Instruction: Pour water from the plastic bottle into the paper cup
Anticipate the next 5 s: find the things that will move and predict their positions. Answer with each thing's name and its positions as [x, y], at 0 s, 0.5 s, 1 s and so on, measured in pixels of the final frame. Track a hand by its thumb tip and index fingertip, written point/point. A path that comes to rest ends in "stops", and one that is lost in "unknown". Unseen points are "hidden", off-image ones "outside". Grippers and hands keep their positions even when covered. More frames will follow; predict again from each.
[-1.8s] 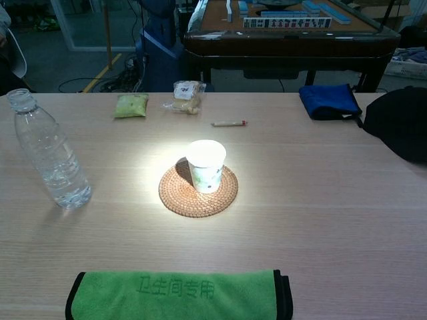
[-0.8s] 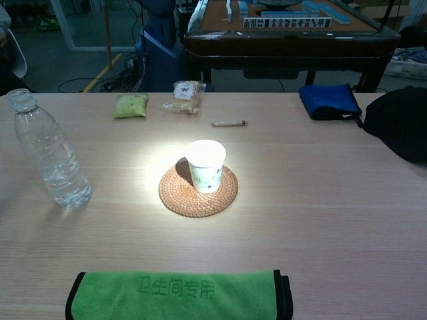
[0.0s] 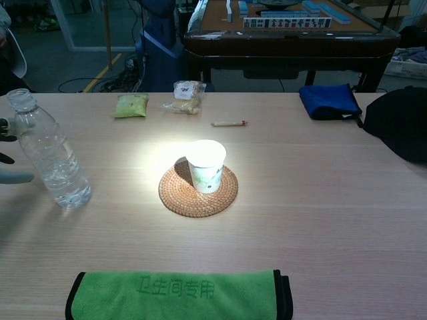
clear plastic water bottle: [51, 152] [53, 152] [56, 152] [60, 152] [65, 153] [65, 155] [66, 151] [74, 140] [90, 125] [109, 127] [118, 130]
five-fingered robot hand: [33, 177]/[31, 123] [62, 173]/[55, 121] [72, 169]/[64, 125] [82, 166]/[74, 128] [90, 166]/[87, 139] [93, 168]/[92, 152] [96, 166]/[91, 152] [103, 158]/[96, 137] [116, 151]/[111, 116] [128, 154]/[130, 114] [130, 155]/[140, 117]

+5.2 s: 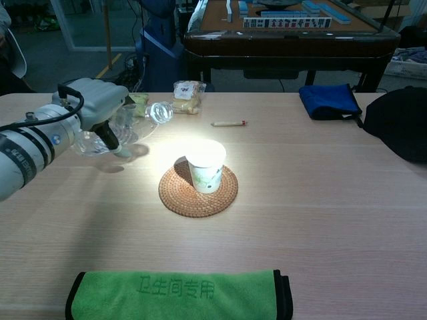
clear plastic water bottle: [120, 129] [124, 129] [127, 133] [128, 136] [134, 133] [138, 129] [136, 125] [133, 126] [133, 127] [133, 129] [140, 140]
five-fingered robot hand: [130, 155]/[143, 118] [131, 156]/[146, 119] [127, 159]/[149, 123] [125, 163]/[150, 127] [130, 160]/[157, 124] [132, 156]/[161, 121] [128, 151]/[159, 118] [125, 151]/[157, 119] [125, 153]/[157, 121] [127, 154]/[157, 123] [132, 165]/[161, 131]

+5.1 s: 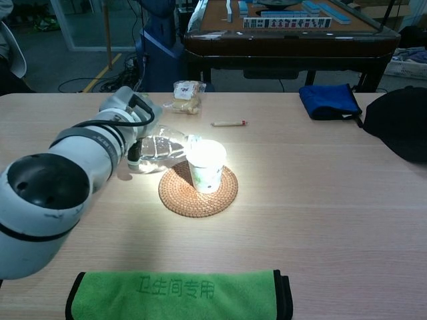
clear plastic water bottle: [141, 143] [152, 143] [139, 134] [106, 121] [78, 122] [64, 133] [61, 143] [62, 146] stops
five-fingered robot hand: [133, 167]/[162, 133] [151, 170]/[169, 129] [150, 159]/[153, 117] [131, 143]/[122, 106] [108, 139]/[95, 113] [96, 145]/[82, 128] [94, 151]/[79, 139] [92, 158]/[78, 137] [77, 166]/[66, 129] [32, 180]/[26, 128] outside

